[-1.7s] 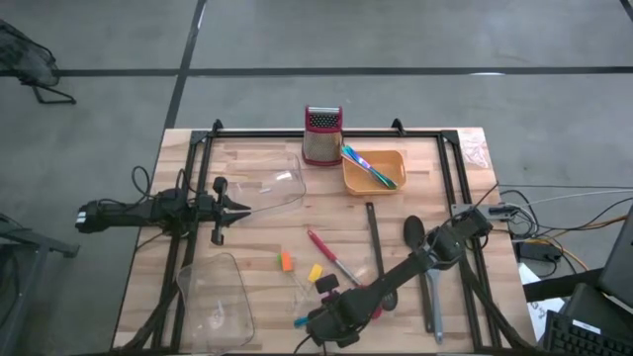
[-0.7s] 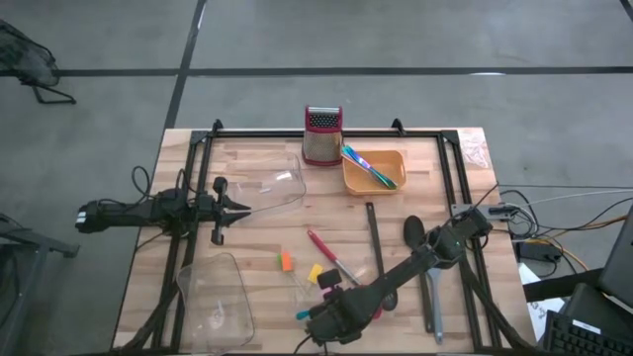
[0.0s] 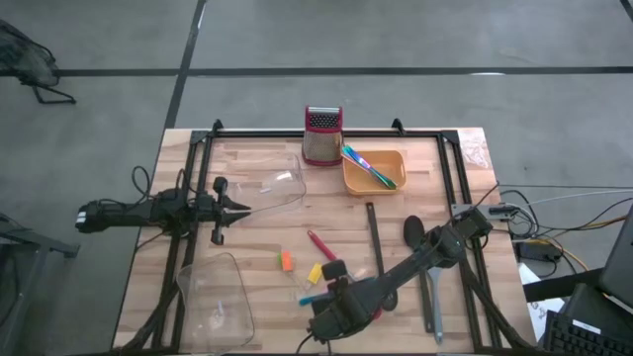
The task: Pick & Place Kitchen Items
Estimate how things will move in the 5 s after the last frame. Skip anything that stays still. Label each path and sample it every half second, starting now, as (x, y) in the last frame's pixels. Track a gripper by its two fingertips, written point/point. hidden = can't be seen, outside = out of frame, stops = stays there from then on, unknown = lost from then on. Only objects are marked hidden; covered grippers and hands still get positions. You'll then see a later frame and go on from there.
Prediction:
iridescent metal utensil: (337, 291) (339, 287) (341, 284) (343, 281) (350, 260) (359, 220) (366, 187) (368, 168) stops
robot's right gripper: (338, 290)/(337, 287) (341, 282)/(340, 280) (341, 278)/(340, 276) (345, 279)/(345, 277) (349, 264)/(349, 261) (359, 222)/(361, 220) (367, 187)/(369, 184) (367, 167)/(369, 165) (369, 167)/(370, 165) stops

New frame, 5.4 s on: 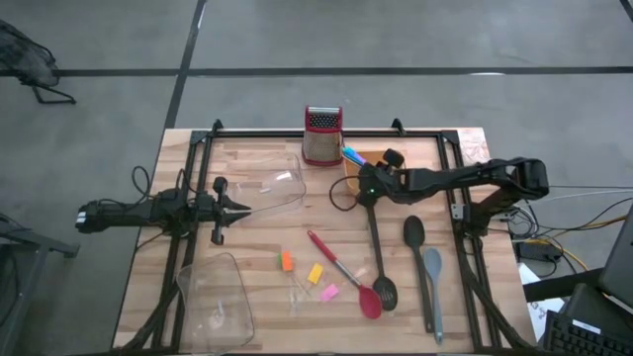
robot's left gripper: (251, 210)/(251, 214) (251, 210)/(251, 214) (251, 210)/(251, 214) (251, 210)/(251, 214) (245, 201)/(245, 205) (253, 200)/(253, 204) (267, 203)/(267, 215) (286, 204)/(288, 217) (303, 215)/(305, 228) (314, 241)/(312, 254) (324, 261)/(324, 276)
robot's right gripper: (366, 174)/(369, 169) (365, 189)/(366, 187) (351, 215)/(351, 215) (341, 227)/(341, 227) (350, 225)/(350, 225) (363, 220)/(363, 220) (363, 198)/(363, 198) (364, 197)/(364, 197) (364, 186)/(364, 186) (362, 194)/(362, 194) (363, 197)/(363, 197)

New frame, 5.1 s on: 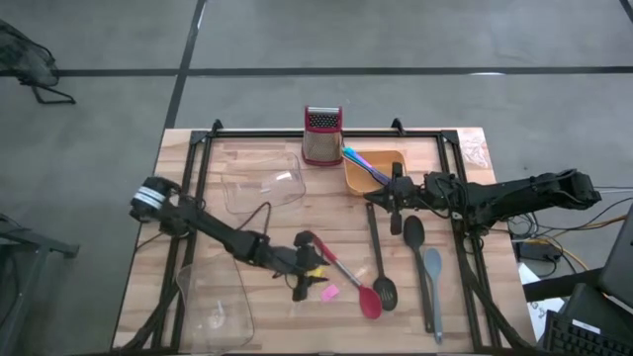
pink silicone brush: (342, 284) (342, 284) (343, 282) (344, 279) (344, 274) (336, 263) (304, 230) (276, 200) (270, 188) (273, 191) (275, 191)
robot's left gripper: (330, 265)/(329, 280) (345, 274)/(345, 288) (348, 275)/(349, 288) (345, 269)/(346, 280) (346, 275)/(346, 276) (340, 267)/(340, 268) (305, 230)/(306, 231) (272, 184)/(272, 185) (262, 174)/(263, 175) stops

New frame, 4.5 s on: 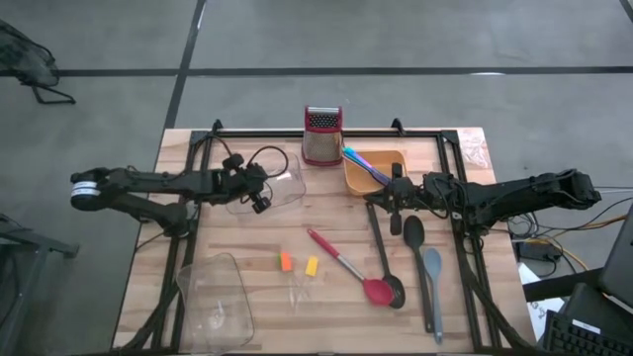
orange silicone spatula: (290, 281) (290, 281) (290, 281) (290, 281) (290, 281) (290, 281) (293, 278) (296, 273) (296, 258) (285, 224) (271, 192)
yellow silicone brush: (306, 283) (306, 283) (306, 283) (306, 283) (306, 283) (306, 283) (316, 281) (327, 279) stops
robot's left gripper: (262, 176)/(263, 177) (262, 177)/(264, 180) (282, 194)/(283, 201) (286, 250)/(284, 258) (292, 273)/(289, 280) (290, 280)/(286, 286) (293, 276)/(290, 280) (297, 281)/(296, 282) (302, 268)/(302, 268) (285, 219)/(285, 220) (267, 186)/(268, 187)

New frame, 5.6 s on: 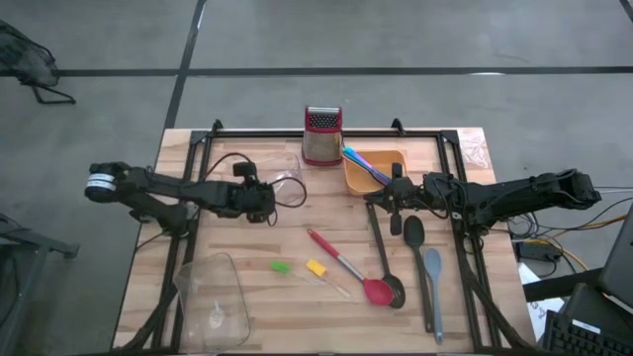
robot's left gripper: (262, 183)/(263, 184) (265, 182)/(265, 183) (264, 179)/(267, 187) (281, 202)/(282, 213) (284, 247)/(282, 257) (285, 259)/(283, 270) (284, 265)/(282, 275) (284, 264)/(282, 272) (285, 263)/(284, 265) (287, 262)/(287, 264) (286, 258)/(286, 259)

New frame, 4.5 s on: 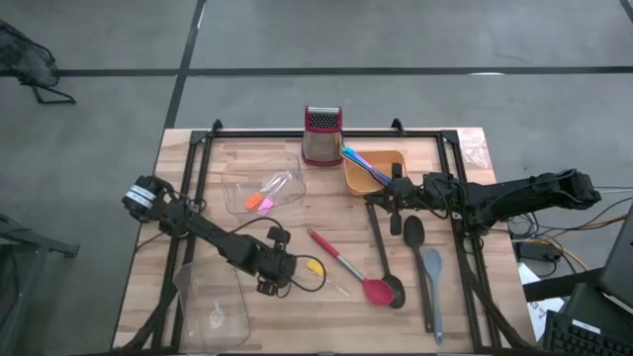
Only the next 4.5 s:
green silicone brush: (296, 273) (295, 269) (292, 258) (277, 221) (266, 196) (265, 187) (269, 184) stops
robot's left gripper: (287, 262)/(287, 264) (286, 258)/(286, 259) (284, 247)/(284, 248) (268, 212)/(268, 213) (249, 189)/(250, 190) (248, 178)/(249, 180) (254, 179)/(256, 183) (257, 176)/(262, 186) (278, 199)/(280, 212) (300, 237)/(298, 251)

